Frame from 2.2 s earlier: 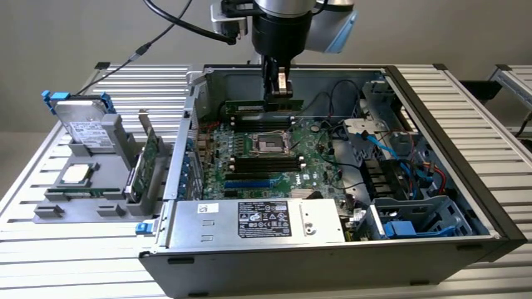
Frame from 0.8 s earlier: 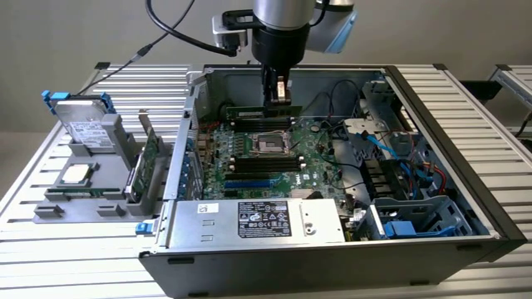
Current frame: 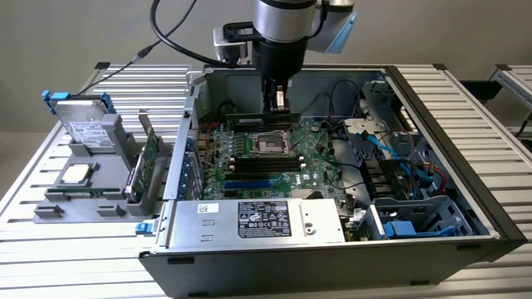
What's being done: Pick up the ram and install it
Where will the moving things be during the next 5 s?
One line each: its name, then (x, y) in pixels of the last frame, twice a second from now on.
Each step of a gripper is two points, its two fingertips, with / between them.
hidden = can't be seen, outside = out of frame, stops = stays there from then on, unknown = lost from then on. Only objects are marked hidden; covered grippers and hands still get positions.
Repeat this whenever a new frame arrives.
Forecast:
green RAM stick: (263, 120) (264, 124) (265, 127) (267, 130) (269, 133) (270, 136) (270, 139) (270, 142) (271, 145) (271, 147) (271, 151)
gripper: (269, 119)/(269, 121) (269, 122)/(269, 124) (270, 126)/(271, 128) (273, 129)/(273, 131) (274, 132)/(274, 134) (274, 135)/(275, 137) (275, 138)/(275, 140) (276, 141)/(276, 142) (276, 144)/(276, 146) (276, 146)/(276, 148) (275, 149)/(275, 151)

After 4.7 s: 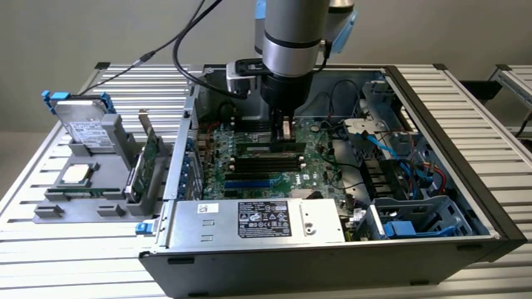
green RAM stick: (271, 149) (270, 152) (269, 155) (269, 158) (269, 159) stops
gripper: (275, 148)/(276, 149) (275, 150)/(275, 152) (274, 154)/(275, 155) (273, 157)/(274, 158) (273, 157)/(273, 159) (273, 158)/(273, 160) stops

